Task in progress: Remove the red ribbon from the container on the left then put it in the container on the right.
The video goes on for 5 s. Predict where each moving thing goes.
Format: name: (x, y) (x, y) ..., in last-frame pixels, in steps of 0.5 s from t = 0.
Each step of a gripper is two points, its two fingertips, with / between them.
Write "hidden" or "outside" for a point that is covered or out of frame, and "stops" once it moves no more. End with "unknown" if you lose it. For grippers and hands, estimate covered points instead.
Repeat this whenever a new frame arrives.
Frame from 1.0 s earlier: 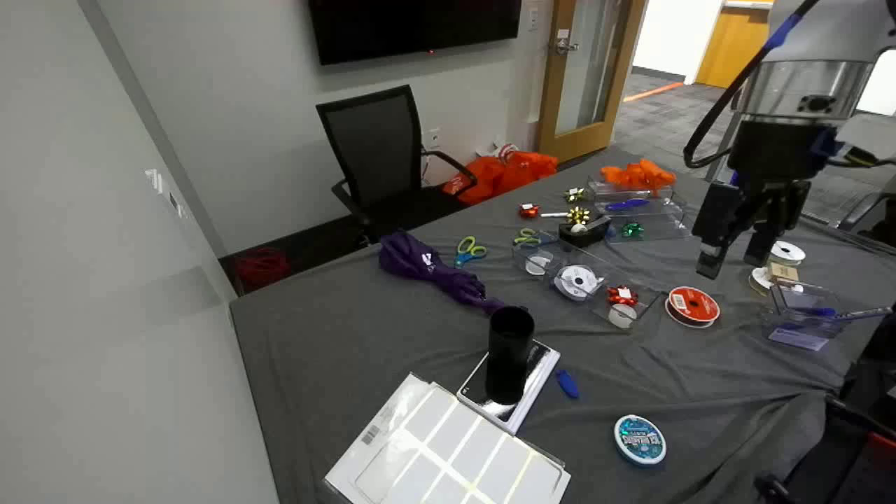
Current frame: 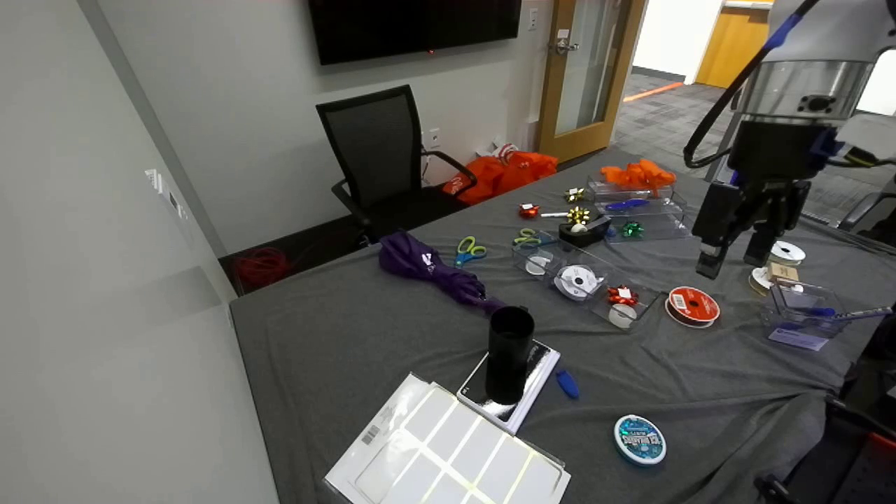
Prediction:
gripper: (748, 260)/(707, 271) (716, 252)/(675, 261) (685, 253)/(645, 261) (679, 246)/(638, 252) (678, 244)/(636, 249) (658, 250)/(619, 253) (643, 274)/(606, 279) (637, 286)/(601, 290) (634, 293)/(609, 297) (642, 293)/(615, 297) (634, 295)/(624, 297)

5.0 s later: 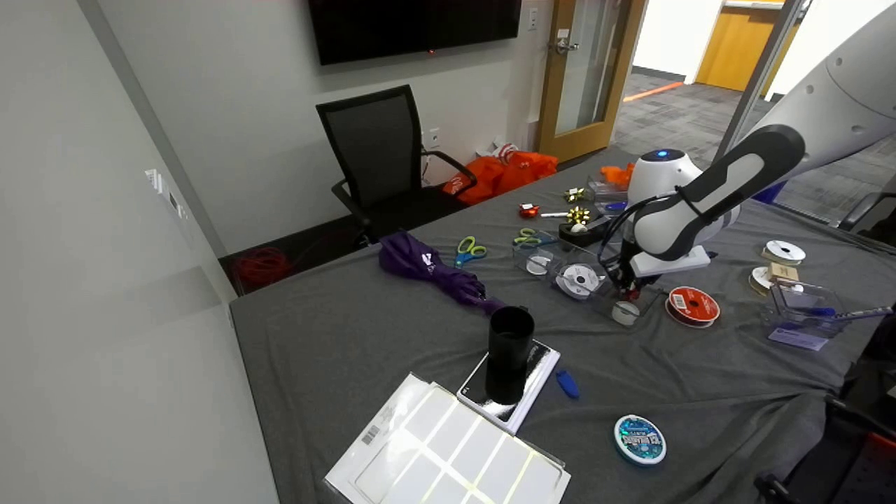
red ribbon bow: (627, 293) (619, 283) (617, 253) (630, 210) (634, 206) (650, 198) (653, 201) (659, 213) (659, 219) stops
gripper: (634, 295)/(624, 297) (624, 291)/(623, 291) (621, 261)/(620, 261) (635, 215)/(634, 215) (635, 213)/(634, 212) (653, 203)/(652, 203) (655, 207)/(654, 207) (661, 213)/(660, 213) (669, 226)/(660, 225) (669, 224)/(643, 221) (654, 207)/(624, 201)

